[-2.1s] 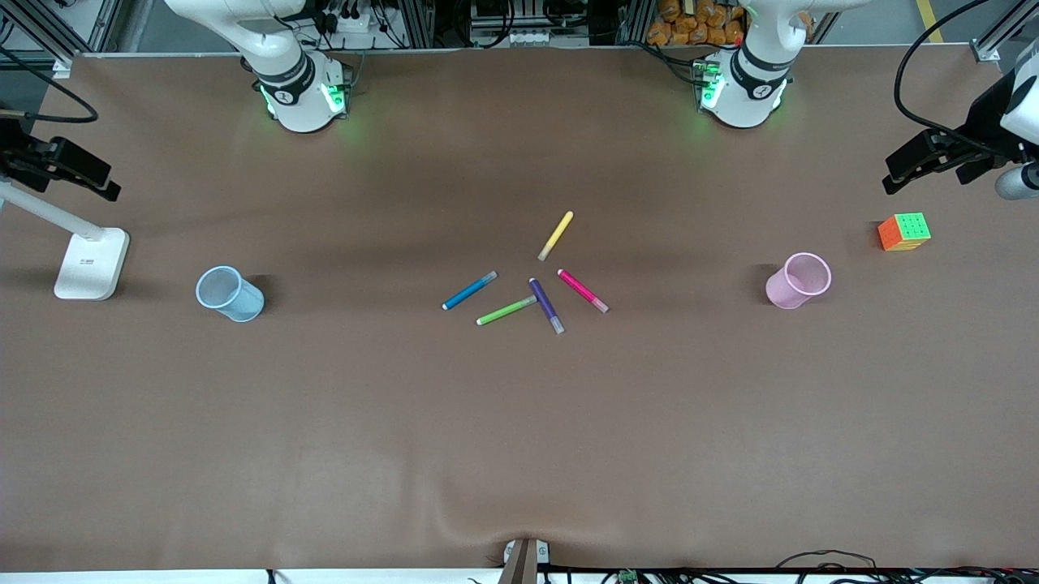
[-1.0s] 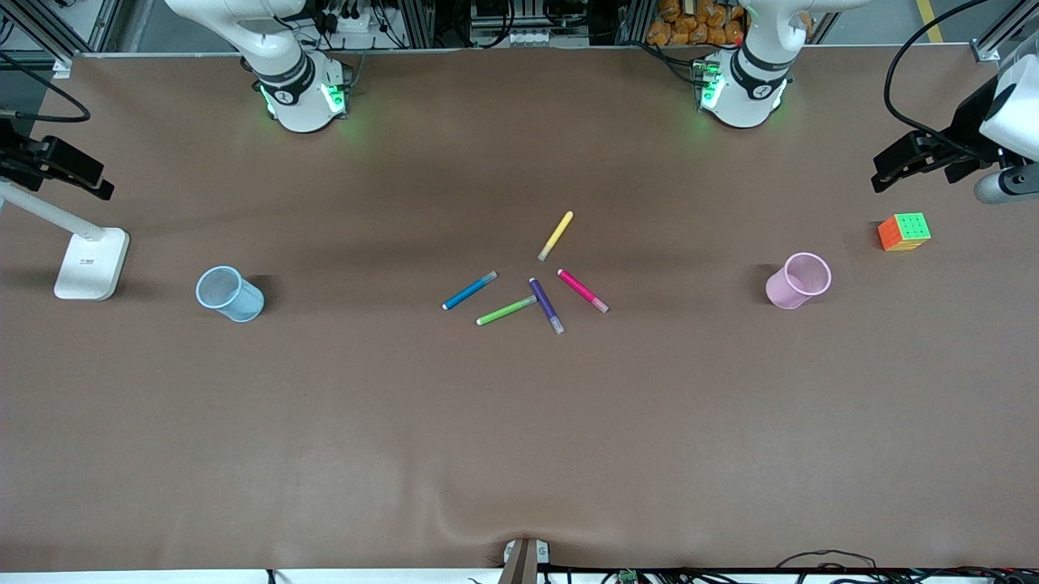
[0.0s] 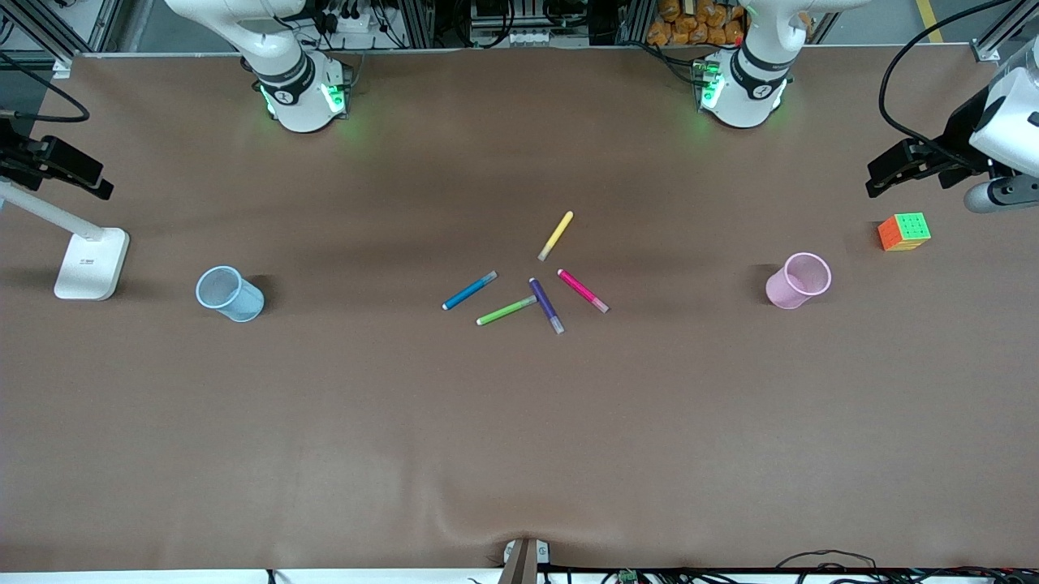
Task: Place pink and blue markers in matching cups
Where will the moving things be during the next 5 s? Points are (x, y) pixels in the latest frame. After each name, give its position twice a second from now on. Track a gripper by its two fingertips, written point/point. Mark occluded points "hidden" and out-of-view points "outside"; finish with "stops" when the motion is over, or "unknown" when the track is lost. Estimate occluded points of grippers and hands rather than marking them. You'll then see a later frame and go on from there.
robot's left gripper: (874, 194)/(942, 185) (876, 194)/(944, 185) (876, 193)/(944, 184) (842, 194)/(908, 182) (768, 205)/(828, 194) (706, 216)/(760, 201) (638, 239)/(684, 218) (609, 258)/(649, 236) (596, 279)/(630, 251) (593, 301)/(619, 269) (589, 311)/(613, 277)

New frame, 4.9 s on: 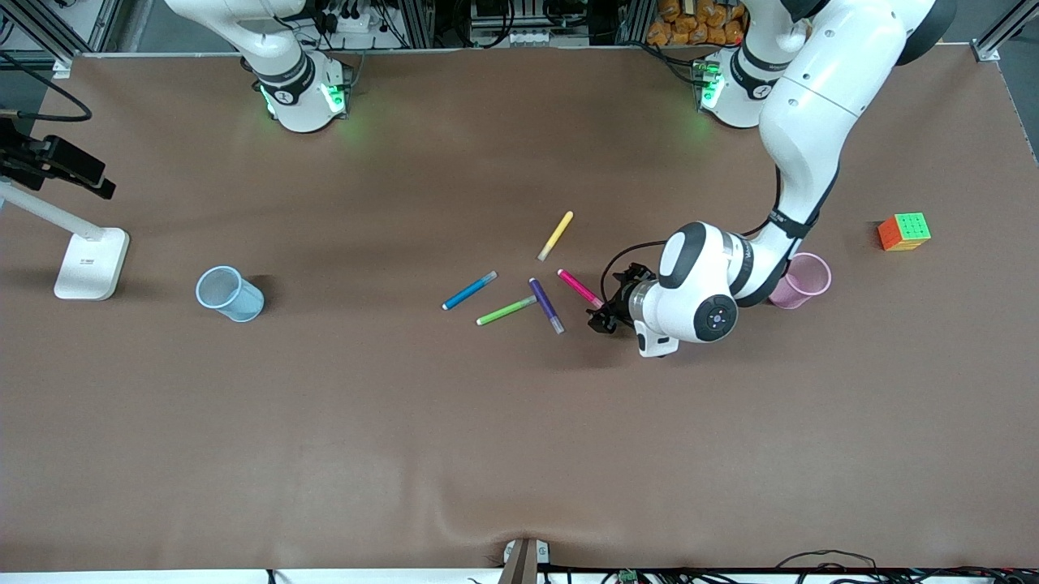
pink marker: (583, 290) (583, 290) (583, 290) (583, 293) (603, 294) (644, 295) (685, 295) (759, 304) (819, 321) (848, 320) (866, 299)
robot's left gripper: (590, 309)/(614, 276) (589, 309)/(609, 280) (590, 308)/(604, 287) (594, 302)/(598, 296) (606, 313)/(610, 307) (648, 309)/(652, 302) (707, 307)/(711, 300) (783, 322)/(789, 315) (850, 338)/(855, 331) (879, 343)/(885, 336) (886, 308)/(892, 302)
robot's right gripper: (44, 185)/(109, 192) (62, 200)/(127, 207) (63, 227)/(130, 236) (116, 257)/(181, 262) (229, 242)/(283, 261) (354, 242)/(398, 272) (424, 252)/(459, 285) (459, 263)/(488, 298) (479, 266)/(505, 299) (474, 263)/(497, 296) (473, 266)/(488, 291)

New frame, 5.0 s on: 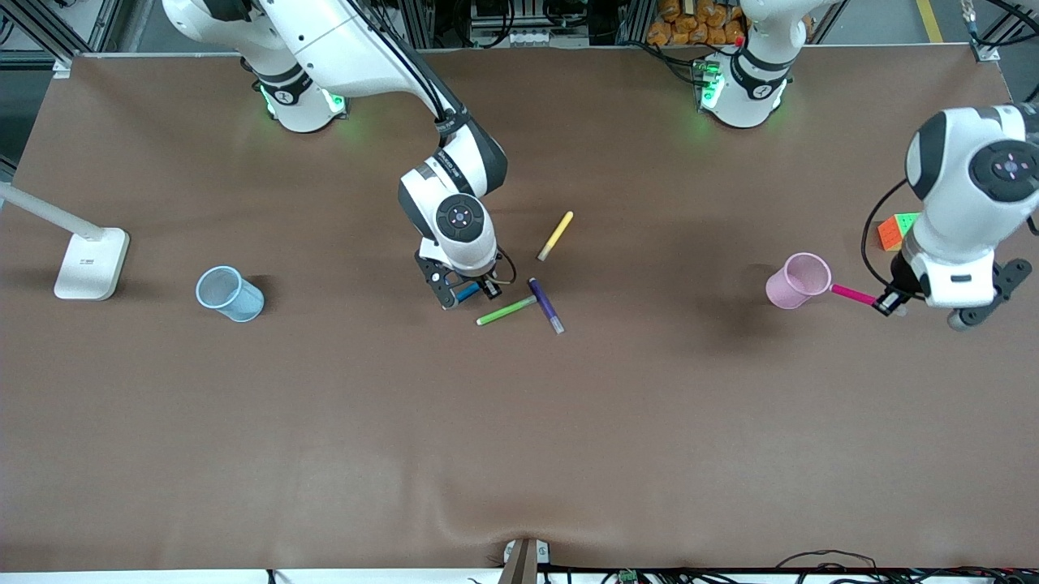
pink marker: (867, 300) (847, 283) (834, 279) (824, 279) (815, 279) (807, 275) (800, 271) (796, 281) stops
blue marker: (469, 290) (469, 290) (469, 290) (452, 287) (428, 284) (354, 279) (281, 275) (239, 270) (220, 267) (227, 269) (231, 286)
robot's left gripper: (886, 311)/(893, 304) (867, 290)/(874, 284) (849, 288)/(855, 283) (837, 288)/(843, 283) (830, 288)/(836, 283) (822, 293)/(838, 279) (827, 304)/(860, 276) (835, 305)/(869, 275) (850, 297)/(887, 262) (866, 281)/(909, 246) (879, 265)/(927, 232)
robot's right gripper: (473, 265)/(489, 292) (476, 269)/(489, 291) (485, 275)/(491, 285) (485, 275)/(489, 281) (447, 266)/(451, 273) (359, 247)/(365, 254) (292, 245)/(299, 251) (254, 244)/(260, 249) (223, 241)/(229, 246) (229, 245)/(235, 250) (221, 244)/(241, 264)

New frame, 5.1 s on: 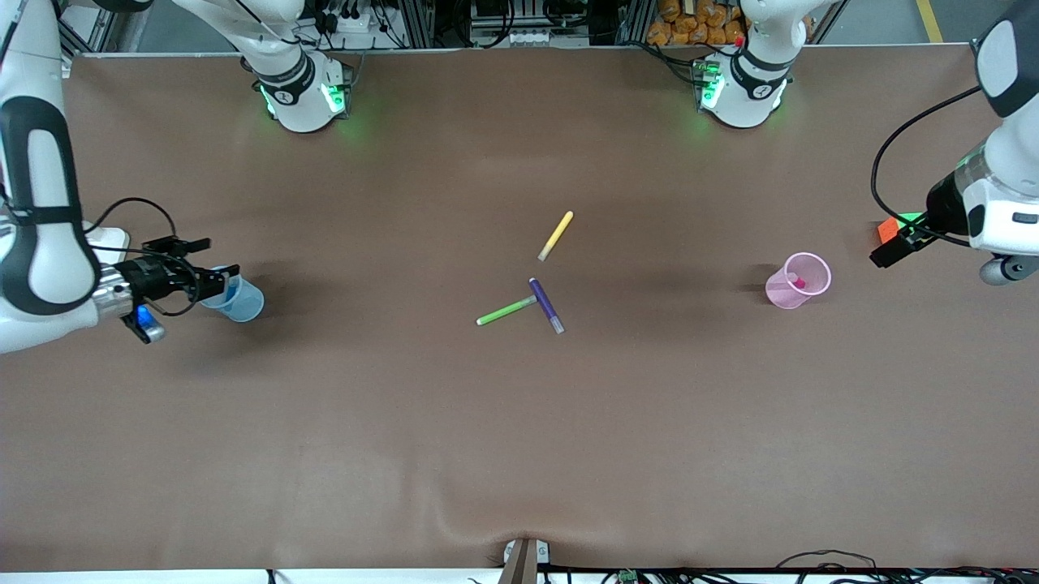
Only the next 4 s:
robot's left gripper: (881, 262)/(929, 229) (908, 245)/(967, 218) (924, 226)/(996, 216) (937, 222)/(1012, 215) (937, 200)/(1014, 193) (912, 173)/(987, 168) (897, 159)/(970, 154) (895, 153)/(967, 146) (898, 151)/(970, 144)
robot's right gripper: (212, 243)/(237, 266) (179, 249)/(218, 272) (140, 245)/(185, 263) (120, 231)/(177, 244) (101, 221)/(168, 226) (77, 200)/(144, 198) (78, 198)/(145, 196) (75, 192)/(142, 185) (67, 195)/(135, 184)

